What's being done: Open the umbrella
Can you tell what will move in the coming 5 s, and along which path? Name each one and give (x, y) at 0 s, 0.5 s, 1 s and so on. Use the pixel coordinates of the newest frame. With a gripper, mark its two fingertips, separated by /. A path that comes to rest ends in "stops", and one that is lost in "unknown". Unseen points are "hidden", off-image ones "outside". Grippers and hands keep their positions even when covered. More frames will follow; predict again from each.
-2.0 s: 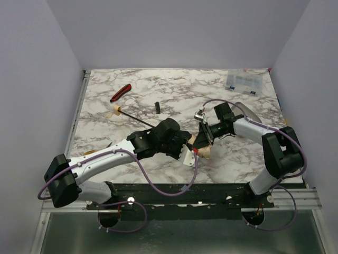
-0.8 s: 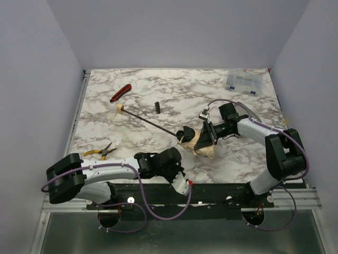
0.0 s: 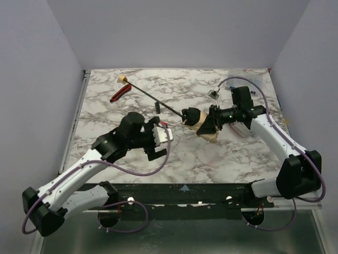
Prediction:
beige and black umbrella: (181, 114) (200, 82) (214, 70) (201, 64) (185, 63) (172, 74) (173, 83) (161, 87) (164, 116) (173, 122) (176, 124)
robot's left gripper: (163, 132)/(167, 153) (130, 121)/(146, 138) (134, 120)/(150, 133) (147, 96)/(160, 109) (152, 70)/(162, 81) (157, 54)/(166, 66) (168, 57)/(169, 58) (161, 58)/(162, 60) (177, 84)/(178, 85) (184, 86)/(185, 87) (185, 86)/(186, 87)
robot's right gripper: (197, 132)/(198, 130) (226, 102)/(232, 94) (237, 86)/(243, 80) (222, 79)/(231, 71) (203, 89)/(210, 80) (195, 102)/(200, 92) (196, 111)/(202, 99) (208, 131)/(217, 108) (195, 118)/(202, 100) (170, 114)/(173, 101) (165, 111)/(166, 107)

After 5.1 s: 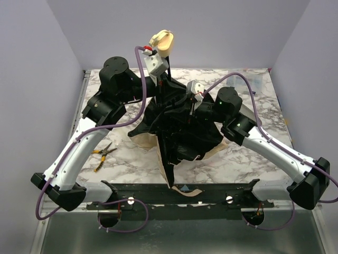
beige and black umbrella: (177, 124) (188, 108) (198, 102) (193, 103) (184, 107) (180, 116) (179, 121) (178, 125) (179, 126) (178, 127) (180, 126)
robot's left gripper: (185, 86)/(186, 88) (166, 73)/(176, 95) (174, 85)/(176, 92) (164, 116)/(166, 120) (153, 91)/(161, 108) (178, 75)/(185, 91) (185, 82)/(185, 83) (177, 77)/(177, 78) (173, 78)/(174, 79) (178, 82)/(178, 83) (178, 82)/(178, 83)
robot's right gripper: (165, 111)/(166, 108) (177, 97)/(178, 96) (182, 90)/(183, 89) (183, 87)/(184, 86) (183, 92)/(183, 91) (173, 102)/(173, 101) (173, 113)/(177, 102) (180, 136)/(185, 116) (190, 144)/(195, 124) (183, 111)/(187, 102) (182, 112)/(184, 109)

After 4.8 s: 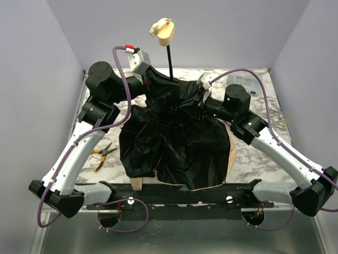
beige and black umbrella: (177, 127) (186, 124) (195, 122) (196, 127) (193, 137) (190, 146) (190, 146) (190, 146) (189, 143) (188, 140) (180, 143)
robot's left gripper: (179, 82)/(179, 83) (177, 86)/(178, 87) (179, 81)/(180, 82) (189, 83)/(189, 84) (165, 86)/(174, 101) (162, 122)/(164, 132) (175, 129)/(175, 137) (182, 124)/(181, 129) (181, 125)/(180, 129) (169, 121)/(166, 129) (167, 93)/(171, 111)
robot's right gripper: (179, 107)/(181, 104) (190, 107)/(195, 101) (189, 111)/(197, 94) (172, 112)/(174, 100) (176, 117)/(176, 115) (175, 134)/(183, 118) (192, 147)/(195, 136) (180, 130)/(187, 116) (178, 117)/(179, 116) (186, 115)/(187, 114) (179, 115)/(180, 114)

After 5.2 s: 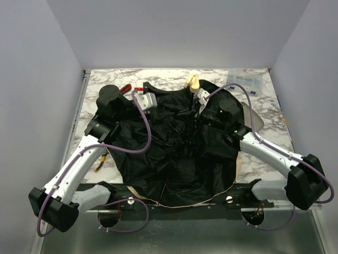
beige and black umbrella: (177, 144) (175, 144) (175, 144) (174, 145) (173, 145) (171, 146) (173, 145) (174, 142) (178, 144) (179, 144) (184, 142)
robot's left gripper: (169, 94)/(174, 112) (188, 98)/(190, 106) (191, 96)/(193, 101) (192, 98)/(194, 103) (191, 98)/(191, 99) (187, 97)/(187, 98) (184, 97)/(185, 98) (176, 92)/(177, 93) (150, 107)/(154, 128) (172, 116)/(164, 125) (174, 103)/(168, 106)
robot's right gripper: (178, 114)/(178, 113) (175, 117)/(175, 116) (176, 116)/(176, 115) (175, 118)/(175, 116) (176, 128)/(179, 120) (176, 132)/(177, 129) (174, 130)/(175, 128) (170, 124)/(170, 123) (173, 128)/(173, 127) (173, 129)/(173, 128) (175, 131)/(175, 131)

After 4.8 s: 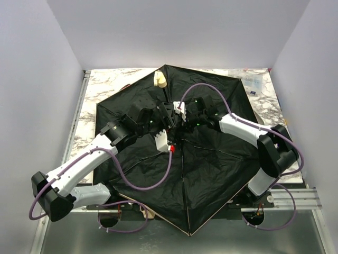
beige and black umbrella: (180, 146) (192, 136) (205, 127) (214, 117) (219, 113) (223, 110) (224, 105) (222, 99) (219, 94) (215, 90) (212, 87)
robot's left gripper: (173, 106)/(165, 113) (165, 101)/(164, 102) (167, 92)/(166, 93) (171, 83)/(171, 84) (171, 84)/(171, 85) (165, 78)/(163, 81) (141, 58)/(141, 59) (132, 50)/(131, 51) (129, 53)/(128, 54) (125, 53)/(125, 54) (123, 54)/(122, 55)
robot's right gripper: (174, 131)/(174, 130) (177, 130)/(178, 123) (185, 94)/(194, 78) (190, 105)/(194, 96) (195, 103)/(196, 101) (199, 103)/(200, 101) (203, 100)/(203, 99) (200, 92)/(201, 88) (200, 92)/(201, 88) (200, 87)/(200, 83) (197, 86)/(198, 82)

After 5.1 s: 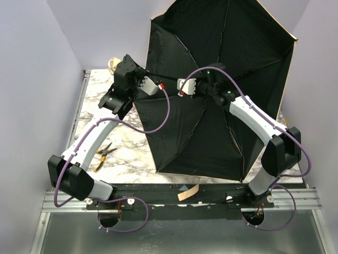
beige and black umbrella: (211, 86) (207, 83) (204, 79) (195, 74) (199, 55) (197, 43) (173, 48) (159, 57) (165, 75) (168, 82) (168, 82)
robot's left gripper: (123, 55)/(123, 55) (127, 55)/(126, 56) (121, 56)/(121, 57) (107, 63)/(107, 65) (117, 69)/(118, 70) (140, 89)/(141, 90) (151, 116)/(152, 116) (154, 119)/(160, 121) (134, 132)/(146, 143) (118, 140)/(130, 155) (93, 138)/(111, 147)
robot's right gripper: (198, 86)/(198, 81) (201, 84)/(201, 80) (206, 89)/(207, 74) (194, 87)/(200, 65) (184, 85)/(192, 58) (175, 119)/(174, 89) (184, 157)/(179, 133) (196, 166)/(192, 144) (205, 174)/(204, 154) (212, 161)/(217, 142) (234, 147)/(247, 133)

